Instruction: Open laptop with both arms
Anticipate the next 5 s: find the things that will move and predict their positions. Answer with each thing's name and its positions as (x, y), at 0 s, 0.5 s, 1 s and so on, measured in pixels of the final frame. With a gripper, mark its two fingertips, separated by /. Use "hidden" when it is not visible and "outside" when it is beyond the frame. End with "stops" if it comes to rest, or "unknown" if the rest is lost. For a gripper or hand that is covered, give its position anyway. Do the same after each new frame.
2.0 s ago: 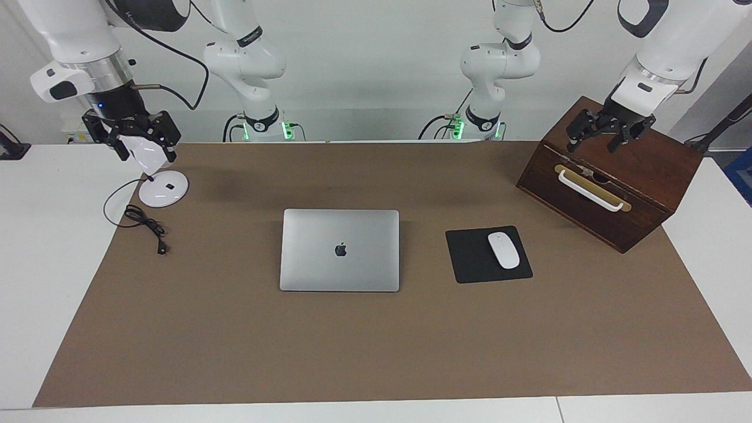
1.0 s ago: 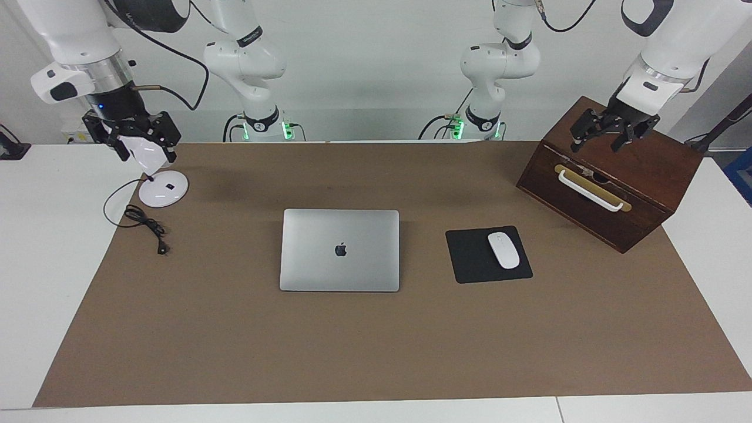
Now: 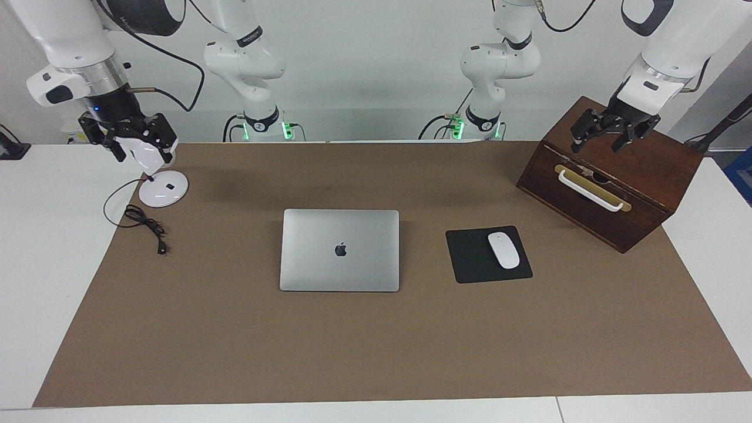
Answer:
robot's left gripper: (577, 149)/(614, 148) (576, 150)/(613, 149) (585, 155)/(593, 154) (590, 157)/(591, 157) (574, 180)/(575, 180) (550, 192)/(550, 192) (522, 200)/(523, 200) (498, 211)/(498, 211) (469, 228)/(470, 228) (441, 230)/(442, 230) (416, 226)/(416, 226)
robot's right gripper: (123, 159)/(167, 160) (125, 160)/(168, 161) (137, 160)/(179, 163) (134, 160)/(176, 163) (134, 159)/(175, 163) (132, 161)/(174, 164) (148, 172)/(188, 174) (166, 205)/(202, 203) (200, 224)/(228, 219) (265, 226)/(280, 223) (318, 213)/(321, 216)

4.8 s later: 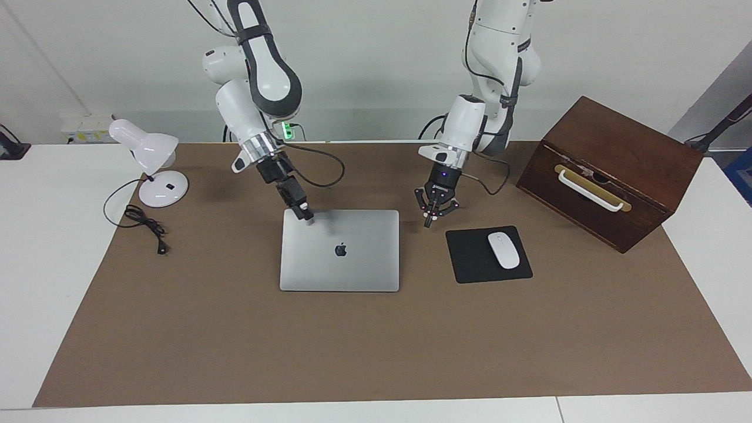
robot's left gripper: (428, 228)/(428, 228) (405, 229)/(406, 229) (395, 237)/(396, 237) stops
robot's right gripper: (301, 219)/(309, 219) (318, 214)/(321, 217) (315, 216)/(317, 220) (316, 219)/(319, 223) (326, 211)/(332, 215) (336, 202)/(343, 206) (334, 204)/(341, 209) (331, 209)/(337, 215) (324, 218)/(330, 223) (330, 220)/(337, 223) (329, 229)/(333, 230)

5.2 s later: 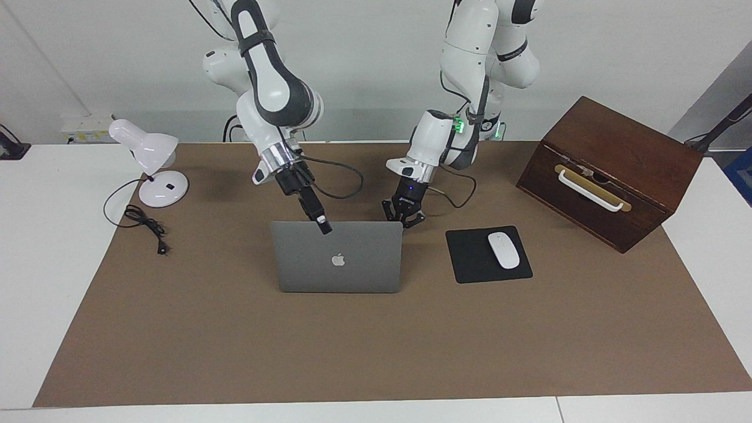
robot's left gripper: (393, 238)/(393, 238) (393, 238)/(393, 238) (393, 238)/(393, 238) (393, 238)/(393, 238) (393, 238)/(393, 238) (393, 238)/(393, 238) (393, 238)/(394, 238) (395, 241)/(395, 241) (396, 241)/(396, 241) (403, 238)/(403, 238) (415, 238)/(415, 238)
robot's right gripper: (325, 233)/(329, 233) (309, 243)/(308, 241) (302, 253)/(299, 250) (298, 263)/(295, 261) (292, 269)/(290, 267) (358, 241)/(359, 237) (374, 202)/(370, 180) (289, 180)/(309, 127) (153, 196)/(199, 161) (171, 161)/(216, 150) (174, 156)/(215, 156)

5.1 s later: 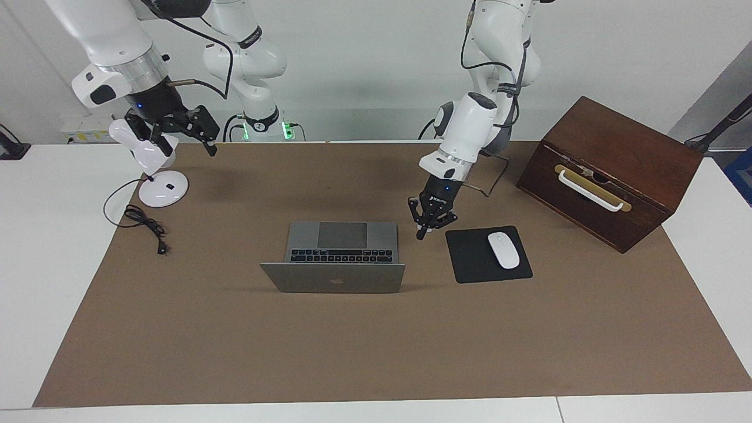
robot's left gripper: (420, 239)/(420, 239) (445, 241)/(445, 241) (477, 237)/(478, 237) (506, 225)/(509, 226) (530, 189)/(566, 199) (558, 175)/(598, 182) (573, 151)/(612, 155) (576, 145)/(615, 148) (576, 156)/(614, 157) (583, 162)/(621, 162) (583, 163)/(621, 162)
robot's right gripper: (170, 153)/(212, 153) (157, 160)/(198, 160) (134, 166)/(180, 169) (141, 171)/(185, 174) stops

